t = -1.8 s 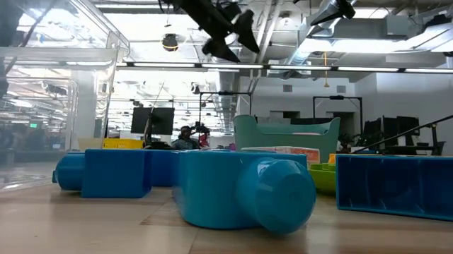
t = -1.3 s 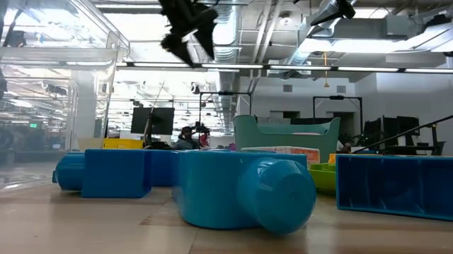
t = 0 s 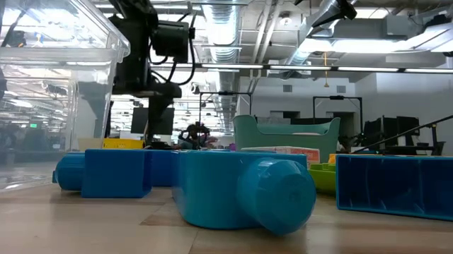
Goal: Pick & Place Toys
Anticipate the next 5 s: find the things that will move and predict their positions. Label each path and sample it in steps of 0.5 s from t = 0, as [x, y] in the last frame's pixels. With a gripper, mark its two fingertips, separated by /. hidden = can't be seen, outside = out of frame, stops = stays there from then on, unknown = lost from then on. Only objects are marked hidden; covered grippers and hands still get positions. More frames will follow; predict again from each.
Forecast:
robot's left gripper: [108, 138]/[150, 139] [107, 156]/[150, 155] [110, 156]/[148, 155] [109, 167]/[139, 165] [113, 165]/[139, 163] [156, 127]/[170, 120] [167, 114]/[168, 113] [170, 112]/[179, 106] [194, 93]/[195, 84] [204, 117]/[182, 114] [194, 146]/[170, 149]

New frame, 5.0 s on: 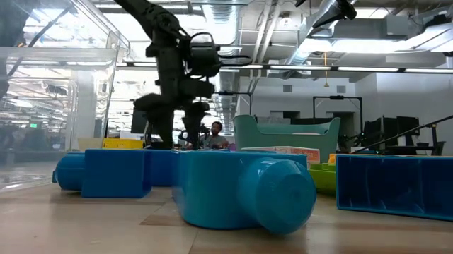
long teal block: hidden [163, 152] [160, 152] [156, 144] [148, 103] [113, 53] hidden hidden [8, 30] [11, 49] [11, 64]
robot's left gripper: [194, 146]/[170, 149] [181, 162]/[156, 166] [173, 165]/[156, 168] [167, 163]/[161, 165] [163, 117]/[161, 116] [129, 71]/[126, 65] outside outside outside outside outside

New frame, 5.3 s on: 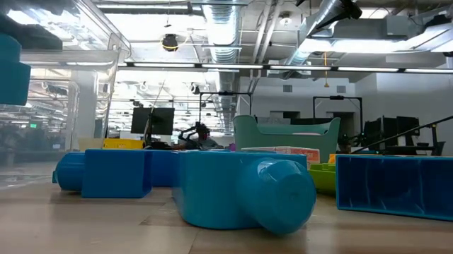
clear plastic bin: [51, 99] [50, 99] [50, 99] [50, 99] [50, 99] [50, 99] [50, 99] [45, 90] [10, 35] stops
long teal block: [11, 72] [15, 106] [19, 141] [21, 162] [21, 162] [21, 162] [21, 162] [21, 162] hidden hidden hidden
robot's left gripper: outside outside outside outside [176, 14]/outside [232, 47]/[234, 30] [224, 102]/[210, 95] [202, 124]/[171, 116] [200, 127]/[175, 123] [213, 110]/[192, 106] [203, 151]/[172, 149]

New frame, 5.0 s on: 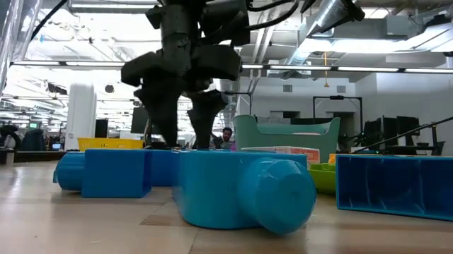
clear plastic bin: [11, 35] [11, 35] [11, 35] [11, 35] [14, 47] [21, 75] [47, 92] [69, 96] [64, 95] [66, 95] [96, 99]
long teal block: hidden hidden hidden hidden hidden [2, 161] [27, 162] [52, 163] [44, 161] [36, 159] [76, 162]
large blue studded block: hidden hidden hidden [184, 98] hidden hidden hidden [43, 56] [16, 81] [22, 71] [101, 73]
blue single-stud block: [105, 173] [104, 173] [104, 173] [104, 173] [104, 173] [104, 173] [135, 173] [168, 173] stops
rounded teal block: [244, 191] [244, 191] [244, 191] [244, 191] [244, 191] [244, 191] [253, 192] [262, 192] stops
small blue block: hidden hidden hidden [137, 159] hidden hidden hidden [132, 168] [132, 168] [131, 167] [140, 164]
robot's left gripper: [203, 151]/[172, 149] [191, 161]/[153, 158] [186, 164]/[161, 168] [171, 57]/[148, 36] outside outside [6, 55]/outside [41, 89]/[25, 58] outside outside/[5, 71] [92, 100]/[136, 82]
robot's right gripper: [300, 15]/[318, 34] [300, 15]/[318, 34] [302, 17]/[320, 35] [301, 17]/[320, 35] [294, 28]/[313, 44] [292, 23]/[311, 41] stops

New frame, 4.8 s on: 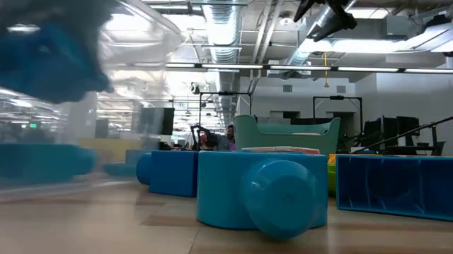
clear plastic bin: [79, 99] [100, 101] [101, 101] [99, 102] [86, 99] [67, 95] [59, 95] [66, 96] [69, 99] stops
long teal block: [42, 162] [98, 160] [110, 159] [107, 159] [79, 161] [41, 162] [29, 160] [35, 158] [37, 162] [36, 162] [32, 162]
large blue studded block: [51, 65] [109, 83] [117, 64] [86, 55] [43, 42] [16, 20] hidden [49, 41] [42, 34] [66, 67] [73, 119]
small blue block: [130, 166] [150, 163] [158, 162] stops
robot's left gripper: [44, 97]/[97, 78] [122, 105]/[158, 90] [114, 83]/[142, 69] [109, 72]/[90, 65] [55, 73]/[9, 55] outside [9, 33]/outside [81, 60]/outside [89, 40]/[18, 6] [93, 58]/[44, 26] [94, 58]/[47, 22]

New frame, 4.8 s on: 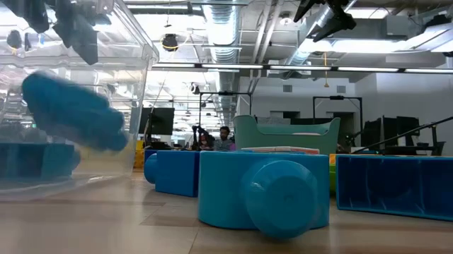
long teal block: [35, 162] [27, 162] stops
large blue studded block: [74, 112] [72, 130] [71, 138] stops
small blue block: [159, 162] [159, 162] [159, 162] [159, 162] [159, 162] [159, 162] [159, 162] [159, 162] [167, 154] [180, 54] hidden
robot's left gripper: [94, 64]/[47, 32] [111, 14]/outside [152, 1]/outside [186, 47]/[197, 33] [168, 96]/[187, 93] [165, 134]/[186, 134] [147, 155]/[168, 156] [149, 166]/[168, 168] [161, 166]/[169, 166] [200, 70]/[203, 61] outside

